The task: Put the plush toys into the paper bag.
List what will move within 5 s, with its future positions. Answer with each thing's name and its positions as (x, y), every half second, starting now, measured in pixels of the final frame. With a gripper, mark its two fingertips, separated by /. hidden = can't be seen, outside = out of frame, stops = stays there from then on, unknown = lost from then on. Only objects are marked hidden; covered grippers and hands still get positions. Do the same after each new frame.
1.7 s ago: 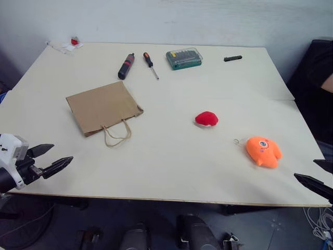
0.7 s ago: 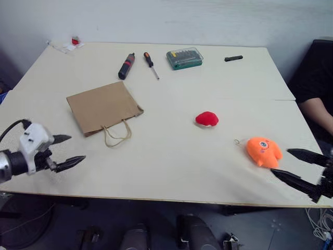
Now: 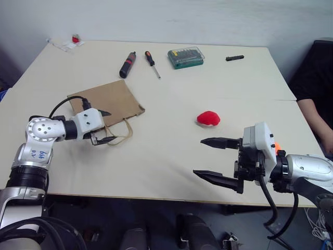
brown paper bag: (104, 108) (120, 118) (135, 127) (136, 128) (134, 124) (139, 120) (142, 123) (142, 125) (141, 125) (140, 124) (137, 122)
orange plush toy: (263, 152) hidden hidden (262, 149) (262, 149) (264, 151) (264, 151) (240, 145) (200, 137) (160, 129) (146, 128)
left gripper: (111, 114)/(118, 136) (129, 106)/(133, 118) (147, 98)/(148, 101) (152, 100)/(153, 103) (140, 86)/(141, 88) (136, 85)/(137, 87) (140, 94)/(141, 96) (144, 97)/(145, 99) (148, 95)/(149, 97) (152, 94)/(153, 96) (151, 93)/(152, 96)
right gripper: (193, 171)/(200, 141) (182, 151)/(186, 133) (170, 131)/(172, 125) (146, 137)/(148, 134) (145, 141)/(147, 139) (190, 139)/(193, 136) (238, 149)/(251, 141) (229, 151)/(244, 139) (192, 143)/(202, 130) (155, 135)/(160, 120) (147, 129)/(152, 109)

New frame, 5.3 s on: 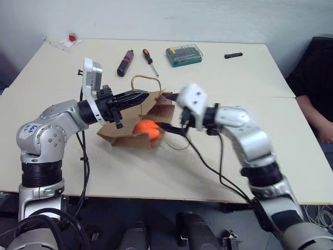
brown paper bag: (138, 121) (138, 124) (138, 123) (139, 123) (137, 123) (137, 126) (138, 122) (136, 124) (135, 125) (147, 119) (164, 108)
orange plush toy: (146, 130) (143, 134) (143, 133) (144, 133) (146, 132) (152, 130) (148, 126) (147, 126) (146, 126) (155, 121) (164, 109)
red plush toy: hidden (206, 117) (206, 117) (200, 113) (161, 119) (155, 114) (151, 111) (148, 113) (147, 113) (157, 110) (172, 101)
left gripper: (148, 92)/(149, 94) (138, 91)/(139, 93) (143, 89)/(144, 91) (142, 91)/(143, 93) (150, 91)/(151, 93) (156, 96)/(157, 98) (146, 88)/(147, 90) (148, 86)/(149, 89) (150, 87)/(151, 89) (149, 82)/(150, 84) (151, 72)/(152, 73)
right gripper: (156, 123)/(163, 95) (245, 155)/(267, 143) (204, 121)/(223, 110) (198, 116)/(203, 109) (160, 122)/(165, 115) (152, 118)/(157, 108) (156, 124)/(171, 113) (189, 138)/(191, 136) (180, 131)/(182, 130) (187, 118)/(189, 116) (194, 96)/(197, 94)

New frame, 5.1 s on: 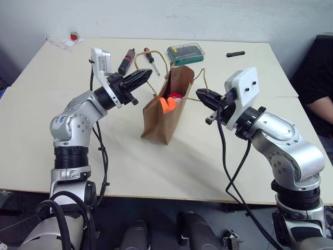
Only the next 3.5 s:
brown paper bag: (167, 106) (166, 106) (166, 106) (175, 110) (186, 115) (199, 134) (201, 143) (200, 141)
left gripper: (151, 70)/(152, 71) (122, 95)/(135, 109) (142, 108)/(158, 122) (156, 110)/(168, 120) (166, 112)/(172, 117) (179, 124)/(181, 127) (165, 129)/(166, 139) (143, 121)/(141, 143)
right gripper: (196, 92)/(198, 90) (203, 119)/(223, 101) (176, 122)/(178, 120) (191, 131)/(195, 125) (218, 144)/(224, 134) (252, 154)/(267, 136) (259, 162)/(275, 141) (262, 162)/(276, 142)

